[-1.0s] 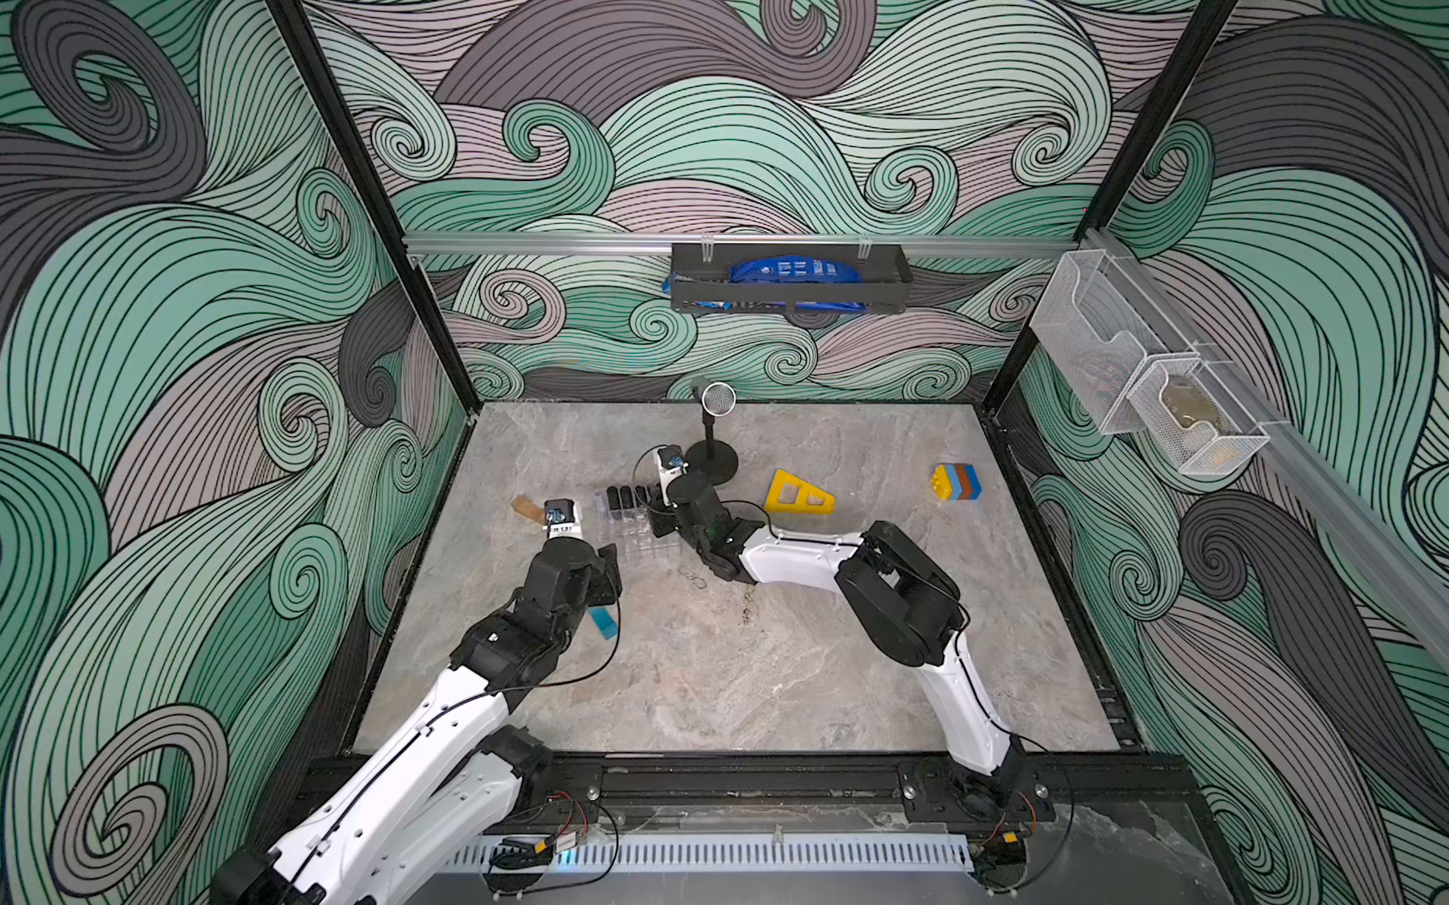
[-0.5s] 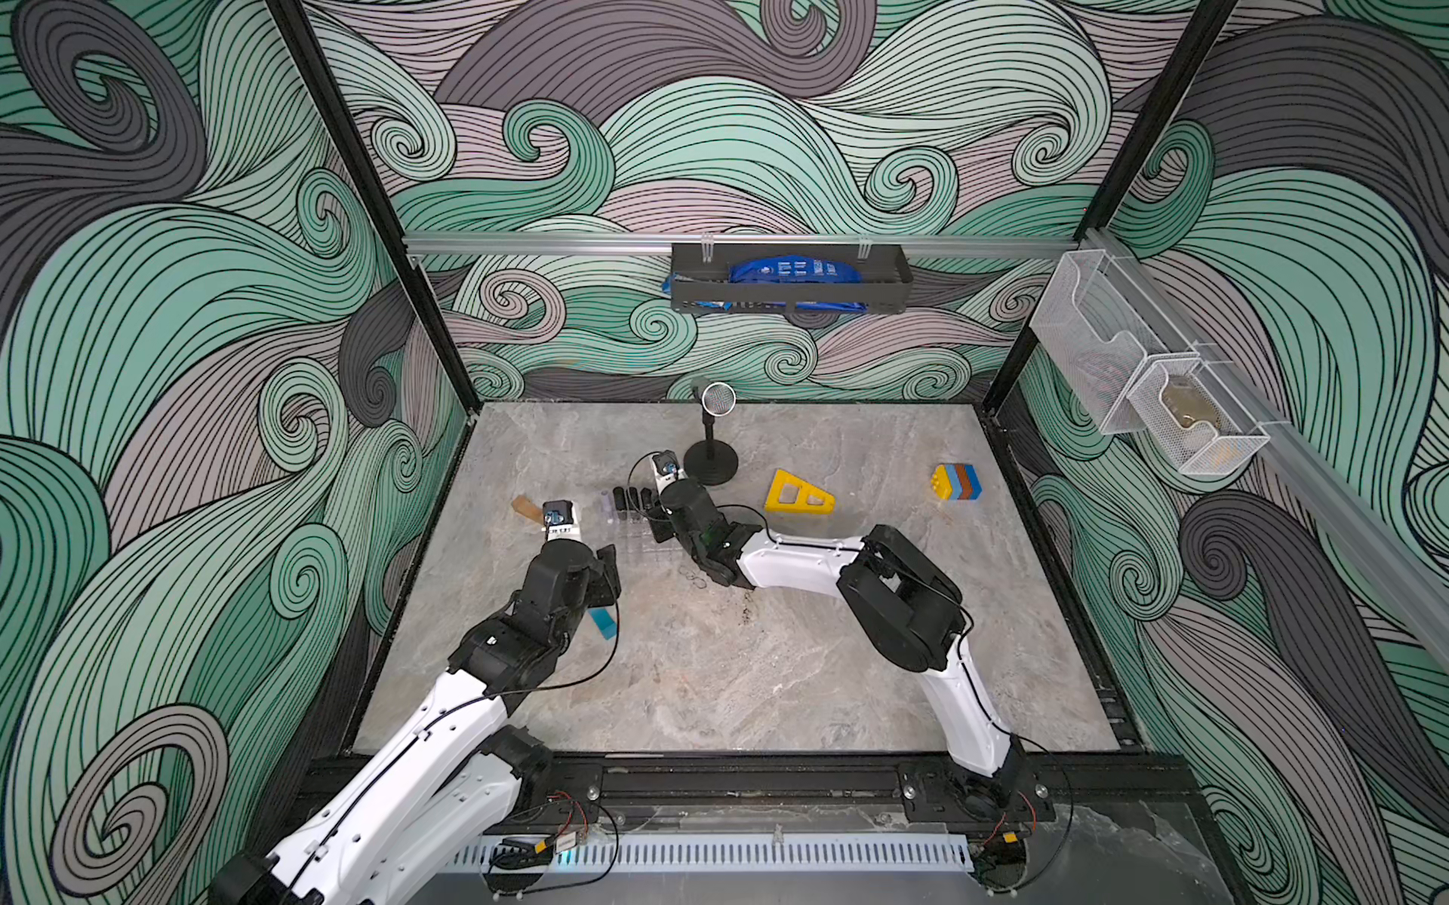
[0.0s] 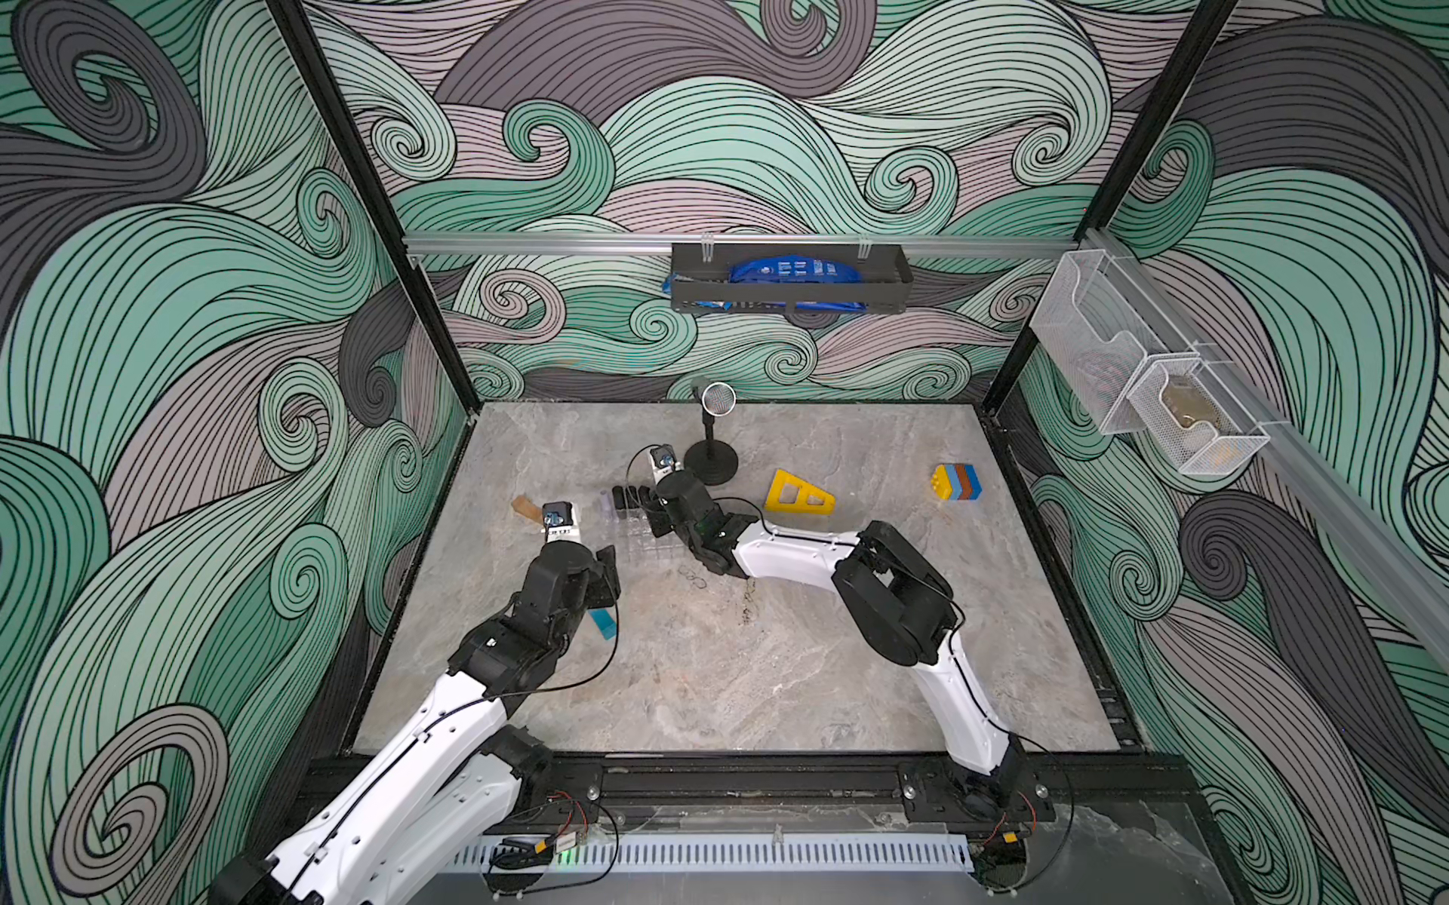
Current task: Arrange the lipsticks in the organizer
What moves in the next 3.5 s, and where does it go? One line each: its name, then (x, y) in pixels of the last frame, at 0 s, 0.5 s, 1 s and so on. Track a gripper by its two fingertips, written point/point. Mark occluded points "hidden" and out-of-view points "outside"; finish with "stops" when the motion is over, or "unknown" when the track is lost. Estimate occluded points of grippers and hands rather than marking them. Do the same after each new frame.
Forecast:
robot's left gripper: (573, 555)/(611, 550) (573, 554)/(610, 549) (566, 548)/(605, 545) (534, 528)/(580, 527) (536, 534)/(591, 535) (528, 523)/(582, 519) stops
robot's right gripper: (654, 488)/(665, 484) (650, 497)/(669, 489) (690, 487)/(738, 474) (896, 510)/(959, 519) (927, 530)/(985, 542) (898, 520)/(952, 518) stops

